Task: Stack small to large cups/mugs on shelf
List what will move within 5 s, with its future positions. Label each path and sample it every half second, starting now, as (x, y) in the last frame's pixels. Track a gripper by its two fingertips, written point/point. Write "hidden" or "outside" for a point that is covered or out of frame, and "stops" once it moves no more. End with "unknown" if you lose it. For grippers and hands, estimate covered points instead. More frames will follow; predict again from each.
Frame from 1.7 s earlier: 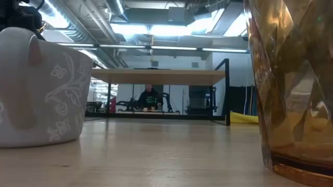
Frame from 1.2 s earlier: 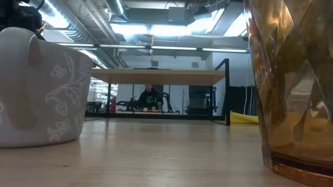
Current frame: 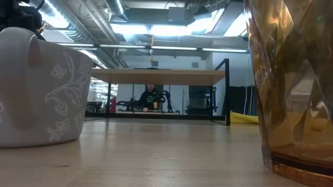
robot's left gripper: (47, 50)/(48, 47) (47, 50)/(48, 47) (47, 50)/(48, 47) (47, 50)/(48, 47) (47, 50)/(48, 47) (47, 50)/(48, 47) (47, 50)/(48, 47) (47, 50)/(48, 47) (50, 48)/(51, 45) (54, 47)/(55, 44) (57, 49)/(58, 46)
robot's right gripper: (253, 62)/(251, 67) (248, 60)/(247, 65) (245, 58)/(245, 63) (247, 66)/(247, 71) (248, 71)/(248, 76) (248, 71)/(248, 75) (248, 71)/(248, 75) (246, 69)/(246, 74) (245, 50)/(246, 54) (246, 42)/(247, 45) (246, 42)/(247, 45)

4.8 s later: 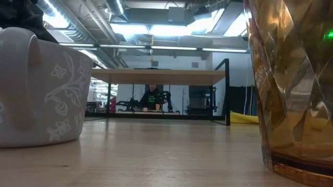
robot's left gripper: (57, 48)/(58, 46) (57, 49)/(58, 46) (58, 49)/(59, 47) (61, 46)/(61, 43) (67, 34)/(68, 31) (68, 29)/(69, 25) outside outside outside outside outside

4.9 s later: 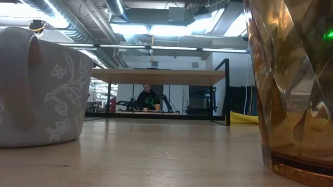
robot's left gripper: outside outside outside outside outside (78, 26)/(67, 19) (59, 45)/(40, 39) (74, 58)/(58, 54) (74, 70)/(59, 67) (74, 77)/(60, 75) (75, 77)/(62, 75)

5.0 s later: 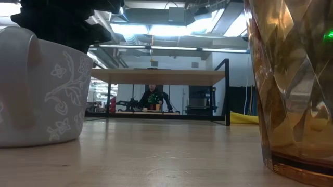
white floral mug: (36, 90) (36, 89) (36, 89) (36, 89) (35, 88) (29, 87) (31, 80) (56, 55) (98, 16) (116, 17) (121, 33)
robot's left gripper: (75, 77)/(62, 75) (79, 76)/(67, 72) (85, 76)/(74, 73) (82, 75)/(70, 73) (77, 76)/(63, 73) (63, 73)/(61, 73) (65, 74)/(64, 73) (86, 35)/(85, 35) (113, 6)/(113, 6) (113, 12)/(113, 12) (118, 34)/(118, 34)

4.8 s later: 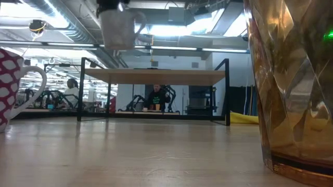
white floral mug: (120, 30) (122, 38) (118, 41) (113, 49) (112, 53) (115, 55) (118, 56) (119, 56) stops
robot's left gripper: (115, 28)/(115, 28) (117, 38)/(117, 38) (117, 37)/(117, 37) (118, 46)/(118, 46) (119, 49)/(119, 49) (122, 52)/(122, 52) (125, 52)/(124, 52) (125, 54)/(125, 53) (126, 54)/(125, 53) (126, 57)/(125, 56) (128, 51)/(127, 50)

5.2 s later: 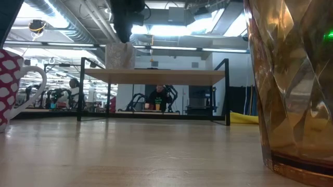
robot's left gripper: (129, 50)/(128, 50) (144, 34)/(144, 34) (135, 31)/(135, 31) outside outside (128, 15)/(128, 15) (119, 26)/(119, 26) (105, 41)/(105, 40) (106, 48)/(106, 48) (106, 48)/(106, 48) (108, 50)/(108, 50)
robot's right gripper: (246, 42)/(247, 45) (246, 42)/(247, 45) (246, 42)/(247, 45) (246, 42)/(247, 45) outside outside outside outside outside (163, 17)/(163, 17) (142, 32)/(142, 32)

